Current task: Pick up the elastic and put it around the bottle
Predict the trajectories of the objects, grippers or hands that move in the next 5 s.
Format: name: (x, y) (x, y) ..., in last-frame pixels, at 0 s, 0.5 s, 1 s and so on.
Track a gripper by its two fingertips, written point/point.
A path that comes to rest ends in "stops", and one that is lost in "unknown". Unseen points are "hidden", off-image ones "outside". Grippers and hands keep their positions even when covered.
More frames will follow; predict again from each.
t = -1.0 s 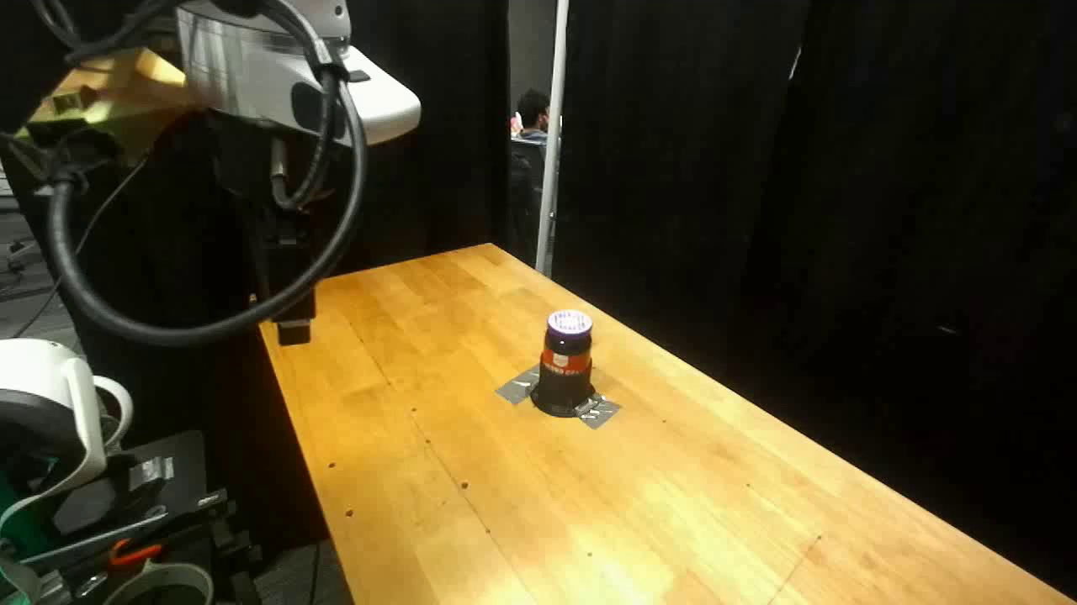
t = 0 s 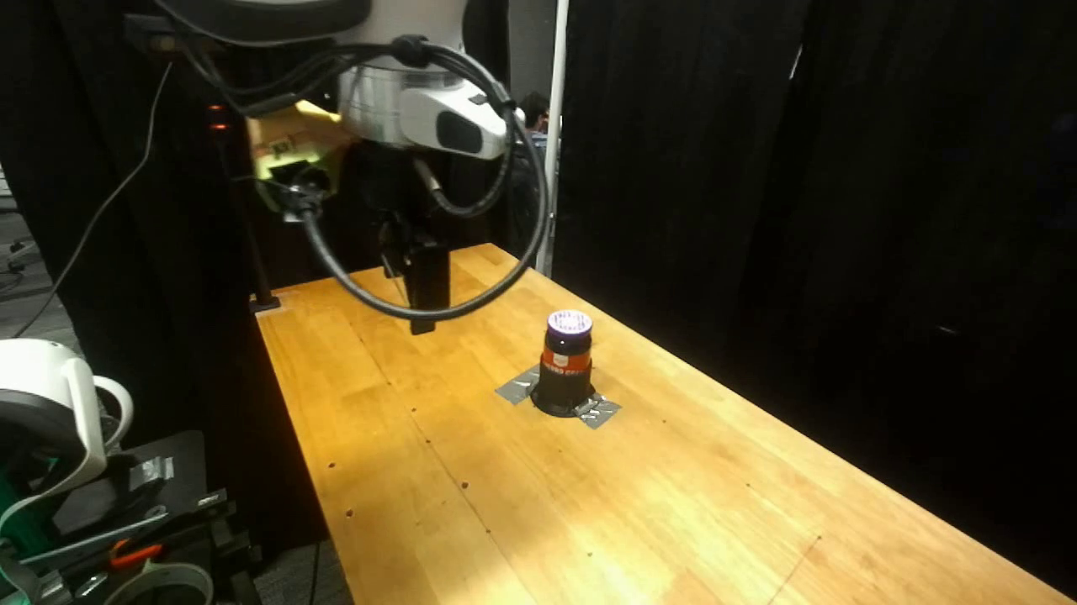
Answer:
thin elastic band: (404, 292) (512, 287) (569, 289) (580, 300) (580, 314) (573, 323) (564, 331) (546, 337) (539, 343) (537, 346) (546, 339)
gripper: (423, 330)/(398, 278) (531, 321)/(492, 286) (592, 317)/(549, 289) (606, 322)/(564, 295) (602, 343)/(561, 317) (593, 353)/(551, 327) (584, 360)/(542, 334) (570, 367)/(527, 340) (553, 378)/(522, 358) (535, 372)/(527, 367) (536, 356)/(528, 351)

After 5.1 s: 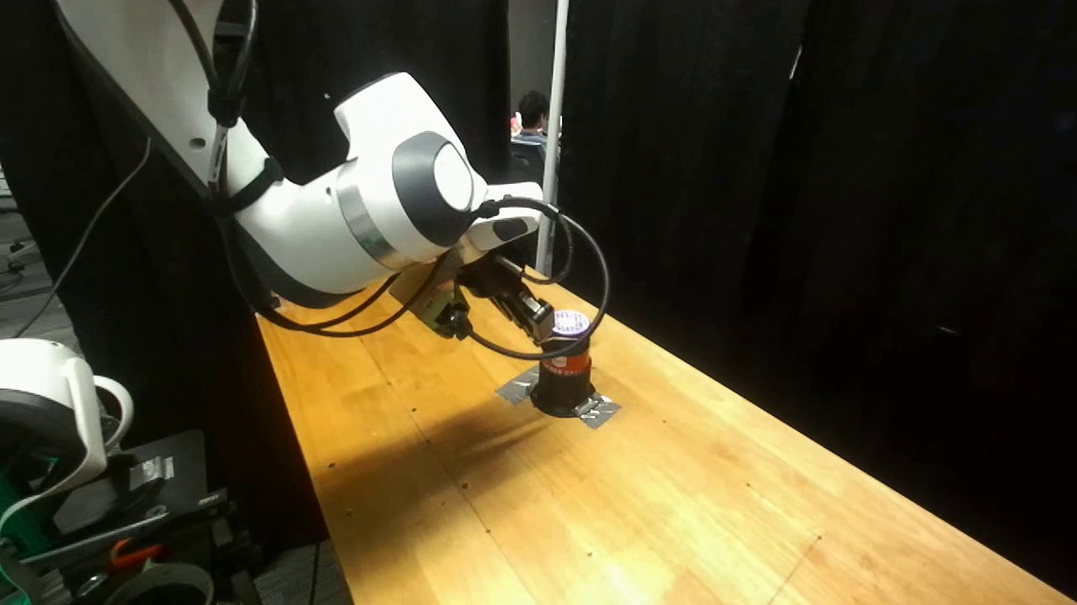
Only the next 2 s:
gripper: (547, 345)/(539, 340) (524, 334)/(518, 329) (496, 307)/(491, 303) (459, 351)/(455, 347) (463, 407)/(448, 388)

